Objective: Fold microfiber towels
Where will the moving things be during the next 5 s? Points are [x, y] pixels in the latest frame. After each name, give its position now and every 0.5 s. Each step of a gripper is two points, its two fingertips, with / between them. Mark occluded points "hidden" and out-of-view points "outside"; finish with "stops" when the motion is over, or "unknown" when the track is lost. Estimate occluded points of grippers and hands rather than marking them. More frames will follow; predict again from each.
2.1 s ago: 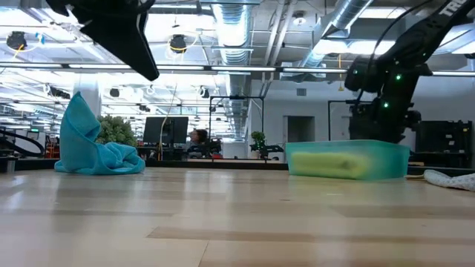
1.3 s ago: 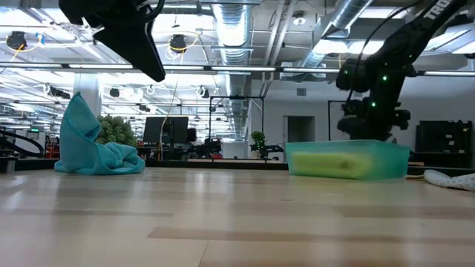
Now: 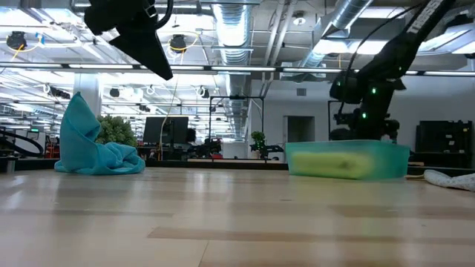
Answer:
blue microfiber towel: [93, 145] [93, 145] [93, 145] [93, 146] [101, 142] [107, 139] [105, 139] stops
robot's left gripper: [168, 74]/[169, 79] [135, 71]/[142, 76] [77, 87]/[93, 91] [72, 112]/[88, 115] [128, 96]/[128, 96] [134, 86]/[134, 86] [130, 88]/[130, 88] [127, 90]/[127, 90] [125, 89]/[125, 89] stops
robot's right gripper: [354, 166]/[358, 165] [340, 103]/[344, 104] [335, 99]/[339, 101] [332, 109]/[337, 110] [299, 84]/[298, 87] [188, 120]/[192, 117] [136, 152]/[142, 143] [134, 174]/[141, 167] [164, 181]/[165, 180] [148, 146]/[158, 147] [142, 159]/[156, 161]

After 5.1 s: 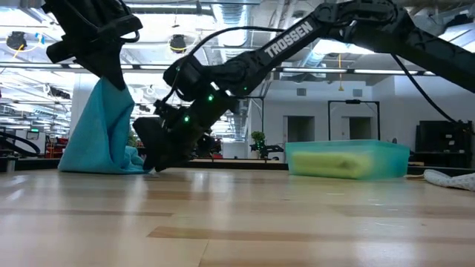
blue microfiber towel: [102, 137] [105, 137] [152, 133] [180, 135] [178, 147] [178, 148] [179, 146] [183, 140] [188, 135] [231, 87] [245, 68]
robot's left gripper: [122, 89]/[122, 89] [123, 89]/[123, 89] [138, 66]/[138, 66] [137, 73]/[137, 73] [138, 90]/[138, 90] [137, 90]/[137, 90] [137, 90]/[137, 90] [137, 90]/[137, 90] [134, 90]/[134, 90] outside outside
robot's right gripper: [144, 163]/[157, 164] [154, 168]/[154, 168] [209, 114]/[209, 114] [258, 136]/[258, 135] [270, 110]/[263, 109] [249, 151]/[240, 139] [254, 152]/[249, 147] [248, 160]/[241, 154] [255, 147]/[255, 147] outside outside

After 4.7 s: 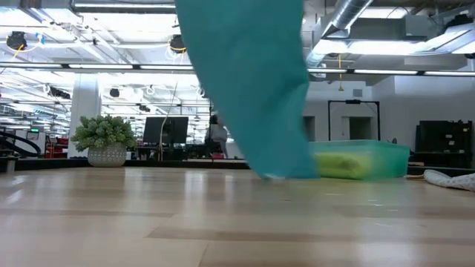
blue microfiber towel: [252, 63] [240, 72] [227, 80] [229, 90] [217, 96] [225, 91] [214, 118] [195, 123] [171, 120] [173, 126] [202, 150]
robot's left gripper: outside outside [164, 11]/[164, 11] [159, 38]/[159, 38] [160, 40]/[160, 39] [178, 40]/[178, 40] [141, 96]/[141, 96] [101, 94]/[101, 94] [46, 68]/[46, 68] outside outside
robot's right gripper: outside outside outside [289, 1]/[289, 1] [286, 18]/[286, 18] [279, 27]/[279, 27] [267, 64]/[267, 64] [277, 68]/[277, 68] [306, 77]/[306, 77] [310, 61]/[310, 61] [314, 57]/[313, 58]

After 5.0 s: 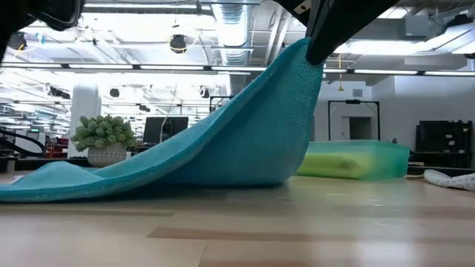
blue microfiber towel: [202, 150] [202, 150] [202, 152] [202, 154] [202, 154] [198, 148] [180, 136] [174, 139] [179, 152] [182, 160] [183, 161]
robot's left gripper: outside outside outside outside outside outside [28, 71]/[28, 71] [90, 102]/[90, 102] [113, 117]/[113, 117] [122, 129]/[122, 129] [125, 132]/[125, 132]
robot's right gripper: [314, 57]/[313, 58] [313, 57]/[312, 57] [312, 59]/[311, 60] [310, 64]/[309, 65] [311, 65]/[310, 65] [318, 61]/[317, 62] [322, 53]/[321, 53] [274, 83]/[273, 83] [268, 115]/[268, 115] [266, 129]/[266, 129] [261, 129]/[261, 128]

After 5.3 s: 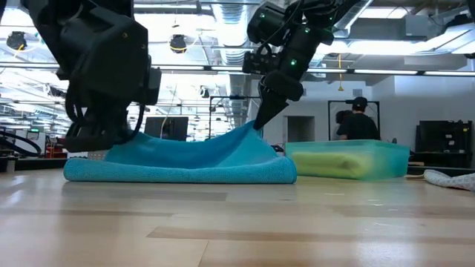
blue microfiber towel: [183, 161] [181, 167] [180, 171] [180, 171] [178, 172] [174, 173] stops
robot's left gripper: [125, 135]/[124, 136] [133, 135]/[131, 146] [131, 120]/[128, 132] [123, 83]/[125, 82] [117, 148]/[117, 148] [94, 178]/[94, 178] [103, 136]/[103, 136] [73, 142]/[61, 151] [77, 165]/[66, 181] [76, 166]/[65, 183] [73, 169]/[62, 185]
robot's right gripper: [257, 127]/[257, 127] [257, 141]/[257, 140] [265, 134]/[265, 133] [262, 100]/[259, 102] [272, 171]/[270, 170] [279, 175]/[276, 174] [270, 134]/[267, 134] [276, 142]/[268, 141] [279, 154]/[270, 150] [282, 160]/[274, 155] [276, 195]/[270, 189]

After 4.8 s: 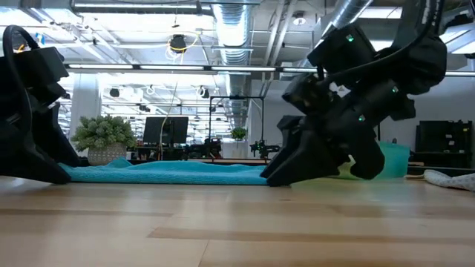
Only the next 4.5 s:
blue microfiber towel: [172, 173] [173, 174] [189, 149] [188, 156] [187, 164] [194, 164] [199, 167] [203, 168] [203, 168] [207, 168]
translucent green plastic bin: [347, 159] [347, 159] [347, 159] [345, 159] [342, 159] [345, 159] [347, 159] [348, 159] [347, 159] [335, 159]
robot's left gripper: [75, 168]/[64, 184] [64, 180]/[62, 182] [99, 114]/[99, 114] [120, 127]/[120, 127] [119, 143]/[119, 143] [123, 143]/[123, 143] [130, 145]/[130, 151] [143, 99]/[145, 108] [162, 100]/[163, 101] [119, 127]/[118, 127]
robot's right gripper: [274, 187]/[266, 180] [275, 191]/[274, 190] [279, 126]/[279, 126] [266, 140]/[266, 140] [251, 162]/[252, 161] [259, 151]/[260, 150] [266, 161]/[268, 159] [268, 134]/[272, 131] [280, 156]/[282, 155] [288, 174]/[289, 173]

